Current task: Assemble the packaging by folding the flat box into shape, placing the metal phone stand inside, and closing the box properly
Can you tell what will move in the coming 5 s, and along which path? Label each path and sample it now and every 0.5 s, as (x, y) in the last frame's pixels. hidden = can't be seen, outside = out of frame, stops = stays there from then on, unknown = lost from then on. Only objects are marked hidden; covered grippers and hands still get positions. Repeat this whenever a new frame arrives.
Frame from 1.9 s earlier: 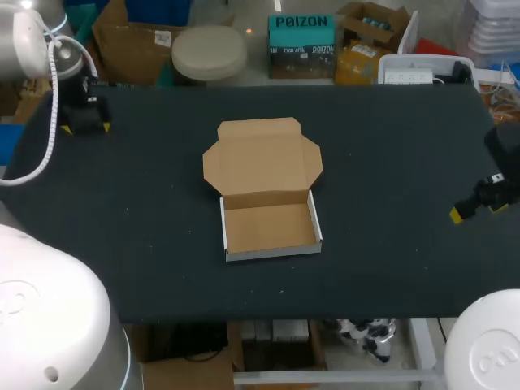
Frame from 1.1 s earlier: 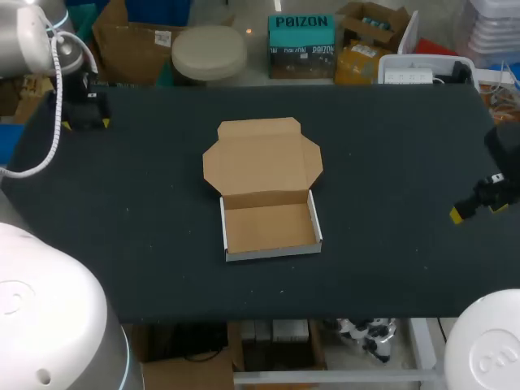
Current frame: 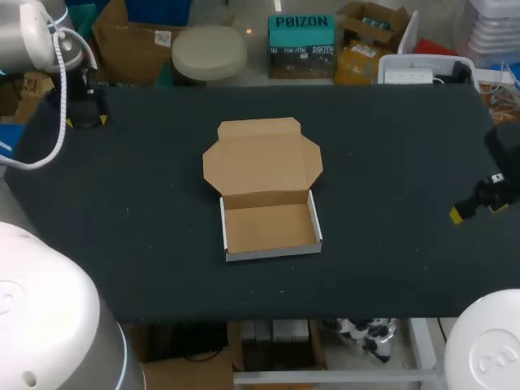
dark metal phone stand: (84, 119) (84, 119) (83, 119) (80, 121) (76, 124) (79, 130) (84, 139) (93, 142) (108, 148) (129, 148) (159, 154)
robot's left gripper: (85, 118) (84, 117) (84, 115) (79, 115) (77, 118) (80, 126) (85, 136) (91, 138) (110, 146) (130, 144) (160, 148)
robot's right gripper: (479, 210) (479, 210) (479, 210) (479, 210) (474, 205) (469, 214) (481, 218) (467, 227) (447, 231) stops

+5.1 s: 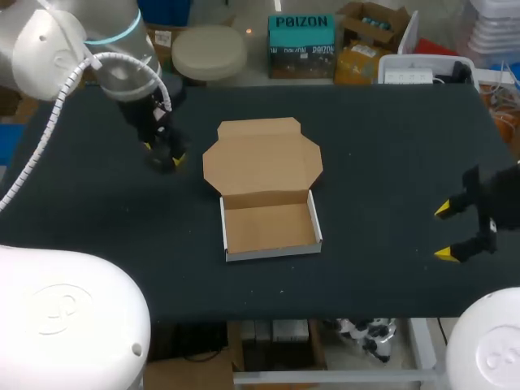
dark metal phone stand: (165, 155) (196, 177) (223, 192) (242, 200) (254, 208) (260, 216) (263, 222) (266, 224) stops
robot's left gripper: (167, 151) (199, 173) (224, 186) (244, 191) (256, 201) (264, 210) (264, 215) (266, 219) (268, 219) (267, 218) (266, 208)

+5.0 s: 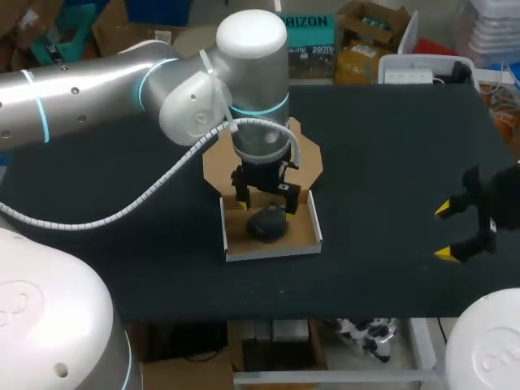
cardboard mailer box: (264, 190) (264, 190) (264, 190) (264, 190) (264, 190) (265, 191) (266, 192) (268, 202) (270, 212) stops
dark metal phone stand: (268, 224) (268, 224) (268, 224) (268, 224) (268, 224) (269, 226) (270, 227) (272, 236) (274, 246) stops
robot's left gripper: (266, 208) (265, 207) (264, 206) (270, 217) (268, 228) (270, 237) (274, 247) (277, 259) (280, 272) (282, 266) (283, 244)

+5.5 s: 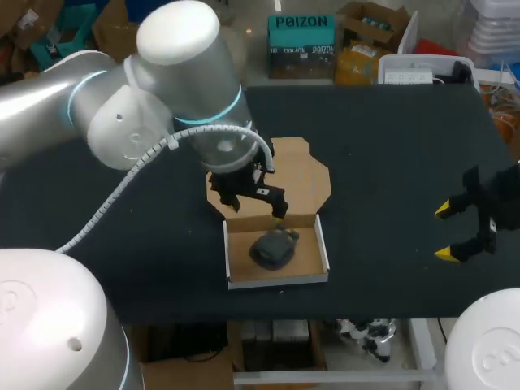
robot's left gripper: (256, 210) (213, 174) (205, 174) (180, 169) (179, 170) (191, 172) (201, 177) (213, 181) (220, 183) (225, 185) (228, 186)
robot's right gripper: (443, 232) (443, 232) (443, 232) (441, 226) (439, 207) (436, 190) (424, 174) (408, 166) (398, 160) (392, 158) (390, 159)

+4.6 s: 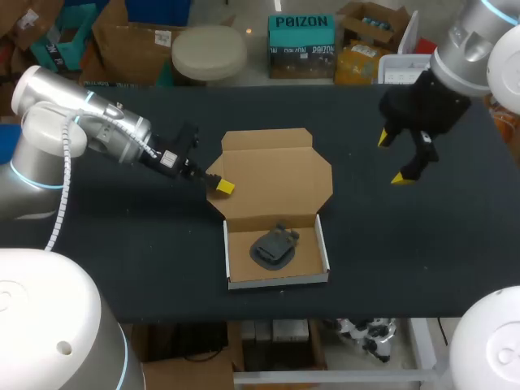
cardboard mailer box: (271, 209) (271, 208) (272, 209) (272, 210) (274, 212) (276, 215) (277, 218) (277, 222) stops
robot's left gripper: (226, 185) (228, 186) (227, 188) (227, 188) (227, 188) (231, 193) (231, 196) stops
robot's right gripper: (392, 159) (389, 159) (386, 158) (373, 145) (356, 134) (351, 132) (346, 131) (340, 129) (338, 129) (331, 124) (306, 118)

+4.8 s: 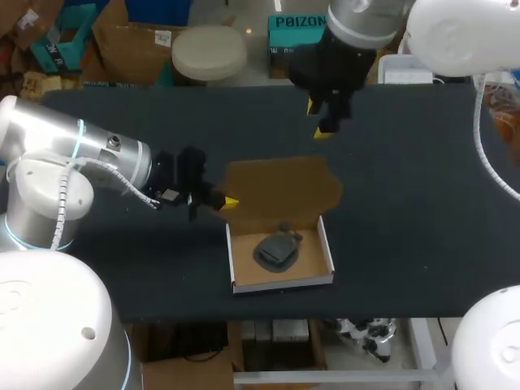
cardboard mailer box: (277, 223) (277, 223) (277, 223) (277, 225) (277, 227) (277, 231) stops
robot's right gripper: (317, 119) (291, 127) (279, 138) (277, 147) (277, 154) (278, 158) (278, 163) (278, 167) (282, 170) (278, 174) (277, 175)

